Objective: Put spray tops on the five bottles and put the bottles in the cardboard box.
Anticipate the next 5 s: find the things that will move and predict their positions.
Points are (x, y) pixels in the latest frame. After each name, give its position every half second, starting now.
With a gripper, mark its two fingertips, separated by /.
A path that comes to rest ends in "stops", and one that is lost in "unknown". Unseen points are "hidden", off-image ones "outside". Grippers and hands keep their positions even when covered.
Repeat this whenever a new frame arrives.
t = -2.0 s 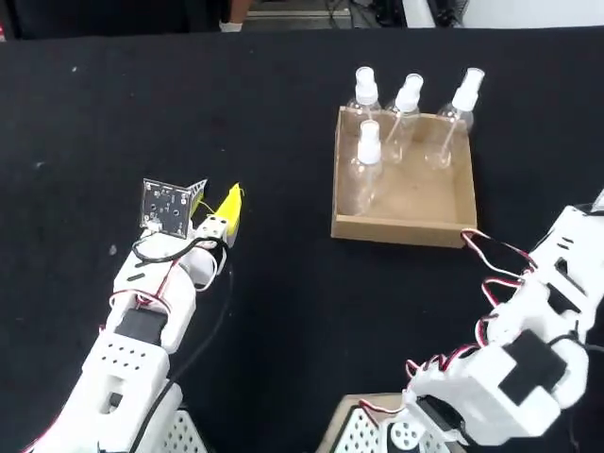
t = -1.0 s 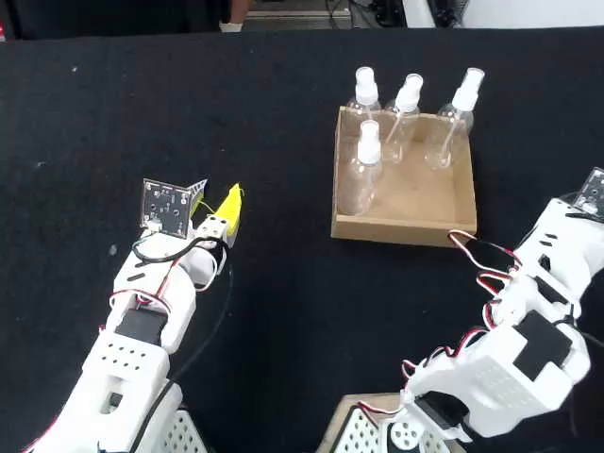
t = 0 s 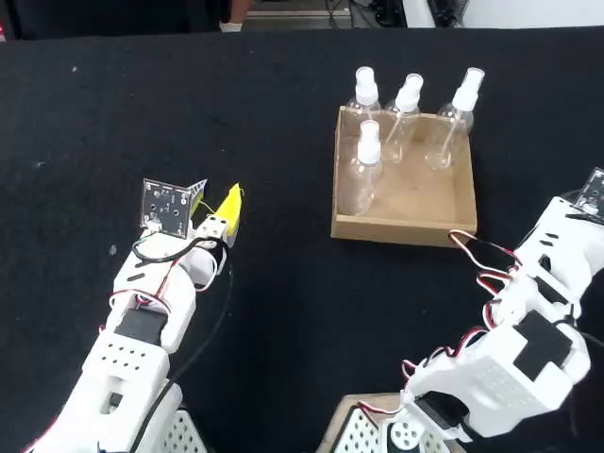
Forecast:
clear spray bottle with white top: hidden hidden hidden hidden hidden hidden (597, 210) (563, 201) (519, 190) (476, 179) (462, 176)
right gripper: (580, 192)/(602, 221) (589, 196)/(602, 224) (589, 202)/(602, 227) (585, 207)/(602, 230) (587, 205)/(602, 229) (588, 203)/(602, 227) (586, 199)/(602, 223) (548, 189)/(574, 210) (499, 178)/(537, 195) (451, 166)/(500, 180) (437, 167)/(485, 177)

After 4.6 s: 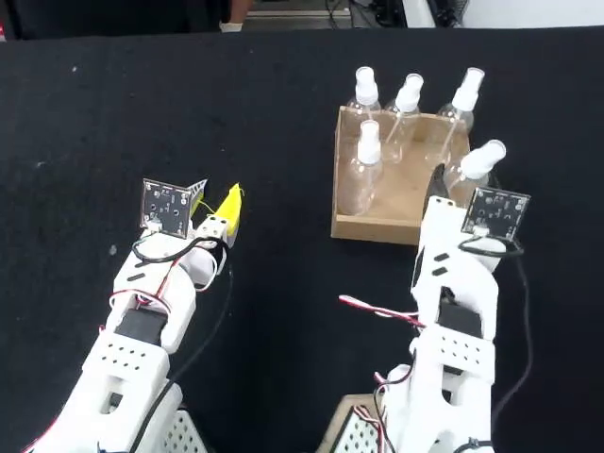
clear spray bottle with white top: (467, 176) (461, 176) (454, 176) (453, 176) (452, 184) (445, 196) (442, 201) (442, 202) (444, 205) (446, 199) (447, 190)
right gripper: (442, 164)/(493, 176) (435, 167)/(484, 178) (429, 170)/(475, 179) (429, 172)/(470, 179) (429, 179)/(470, 187) (423, 185)/(463, 195) (420, 188)/(460, 198) (421, 188)/(460, 198) (425, 190)/(462, 199) (425, 185)/(464, 194) (426, 170)/(467, 180)

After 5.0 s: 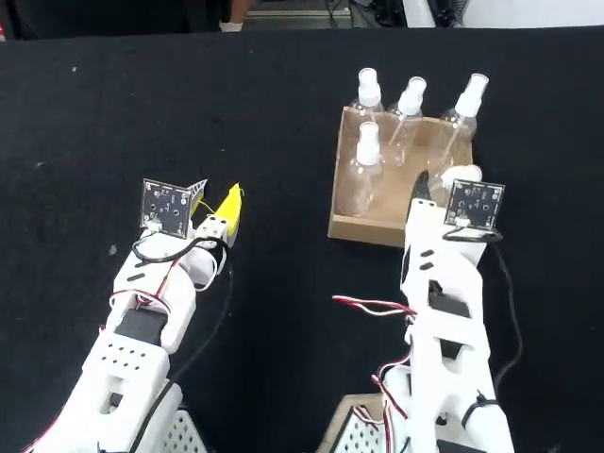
clear spray bottle with white top: (447, 190) (445, 184) (443, 181) (443, 183) (442, 184) (439, 184) stops
right gripper: (426, 170)/(467, 180) (424, 170)/(465, 178) (422, 170)/(463, 176) (421, 172)/(462, 177) (420, 173)/(460, 177) (417, 172)/(457, 176) (417, 169)/(456, 174) (417, 165)/(458, 172) (418, 163)/(459, 170) (416, 167)/(463, 173) (414, 171)/(462, 177)

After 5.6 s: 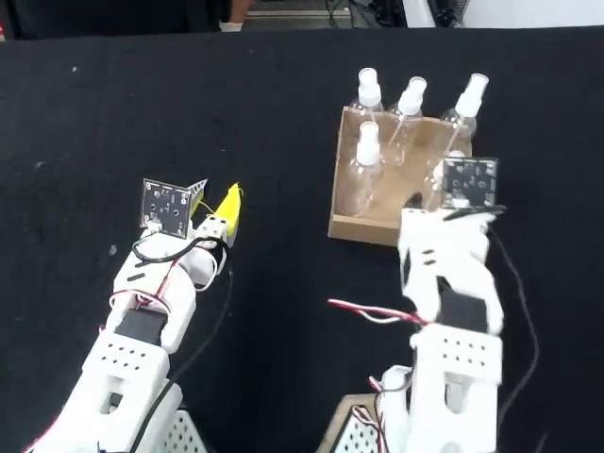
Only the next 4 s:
left gripper: (206, 180)/(237, 183) (198, 208)/(221, 211) (186, 239)/(201, 243) (165, 279)/(177, 282) (169, 292)/(180, 295) (163, 291)/(174, 294) (159, 291)/(169, 293) stops
right gripper: (419, 193)/(466, 201) (412, 240)/(454, 246) (408, 280)/(441, 285) (415, 293)/(428, 294) stops

